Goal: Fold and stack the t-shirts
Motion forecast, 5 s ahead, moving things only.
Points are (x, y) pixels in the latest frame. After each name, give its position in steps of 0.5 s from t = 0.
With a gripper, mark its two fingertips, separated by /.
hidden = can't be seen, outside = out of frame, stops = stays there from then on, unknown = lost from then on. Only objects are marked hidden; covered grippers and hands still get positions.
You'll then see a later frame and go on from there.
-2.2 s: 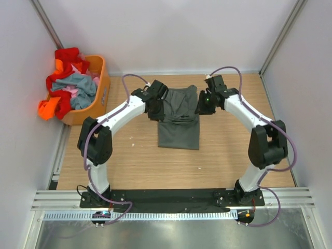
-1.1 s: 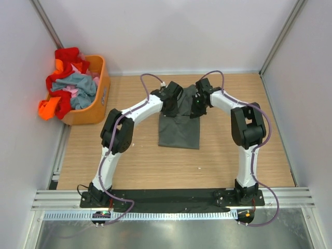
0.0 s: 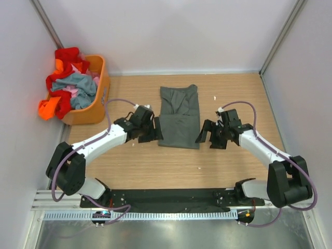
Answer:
dark grey t-shirt: (179, 118) (179, 118) (179, 118) (180, 119) (179, 127) (178, 144) (185, 142) stops
robot's left gripper: (150, 140)/(162, 138) (154, 148)/(164, 144) (157, 147)/(163, 145) (162, 146)/(162, 146) (163, 154)/(164, 154) (152, 147)/(153, 147) (154, 152)/(163, 150) (177, 156)/(182, 157) (175, 155)/(183, 157) (174, 157)/(180, 159) (178, 160)/(178, 160)
robot's right gripper: (196, 141)/(210, 146) (195, 146)/(205, 150) (194, 145)/(199, 148) (196, 148)/(196, 148) (199, 151)/(200, 151) (203, 144)/(204, 144) (200, 135)/(200, 135) stops

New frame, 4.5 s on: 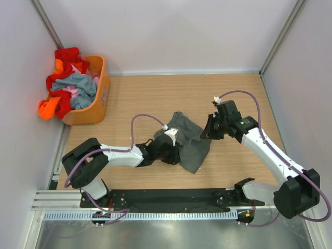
dark grey t-shirt: (185, 142) (185, 142) (183, 141) (176, 140) (176, 137) (176, 136) (177, 134) (175, 130) stops
robot's left gripper: (174, 157)/(180, 159) (178, 160)/(178, 160) (175, 154)/(175, 154) (159, 154)/(160, 154) (157, 144)/(157, 144) (155, 134)/(155, 134) (158, 126)/(158, 126) (140, 110)/(154, 108) (152, 109)/(164, 109) (155, 121)/(166, 120) (153, 123)/(163, 122)
robot's right gripper: (202, 137)/(202, 137) (202, 137)/(202, 137) (203, 140)/(203, 140) (200, 151)/(200, 151) (197, 136)/(198, 136) (196, 129)/(196, 129) (194, 121)/(195, 121) (182, 89)/(195, 93) (189, 111)/(193, 112) (171, 129)/(171, 129) (166, 143)/(166, 144)

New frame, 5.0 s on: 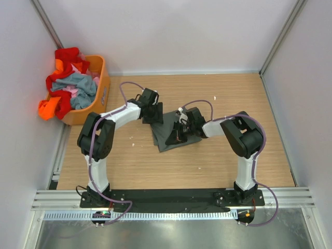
dark grey t-shirt: (175, 130) (175, 129) (175, 129) (175, 129) (176, 128) (191, 116) (225, 94) (226, 94) (227, 93) (231, 92) (236, 90)
robot's left gripper: (153, 123)/(163, 122) (150, 109)/(167, 108) (137, 114)/(155, 114) (122, 144)/(140, 143) (117, 145)/(135, 145) (117, 145)/(135, 145) (118, 146)/(137, 145) (118, 146)/(136, 145) stops
robot's right gripper: (166, 144)/(167, 144) (160, 127)/(169, 129) (195, 113)/(205, 116) (191, 117)/(200, 122) (186, 119)/(188, 120) (204, 106)/(205, 107) (236, 89)/(240, 90) (245, 83)/(260, 90) (216, 95)/(228, 102) (206, 94)/(210, 96) (219, 92)/(223, 94)

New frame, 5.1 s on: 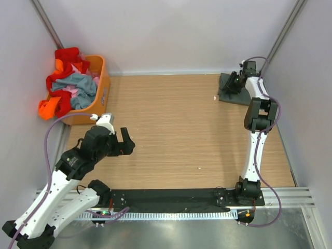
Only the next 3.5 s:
dark grey t-shirt: (238, 90) (240, 88) (240, 90) (240, 90) (240, 86) (240, 83) stops
robot's left gripper: (116, 145)/(134, 144) (117, 145)/(135, 144) (115, 145)/(134, 144) (115, 145)/(134, 143) (116, 145)/(134, 144) (116, 145)/(134, 144) (115, 145)/(134, 143) (105, 139)/(125, 137)
robot's right gripper: (221, 90)/(226, 92) (221, 88)/(228, 90) (228, 94)/(236, 98) (238, 109)/(242, 111) (245, 101)/(249, 103) (244, 97)/(249, 100) (240, 105)/(250, 110) (206, 107)/(219, 110)

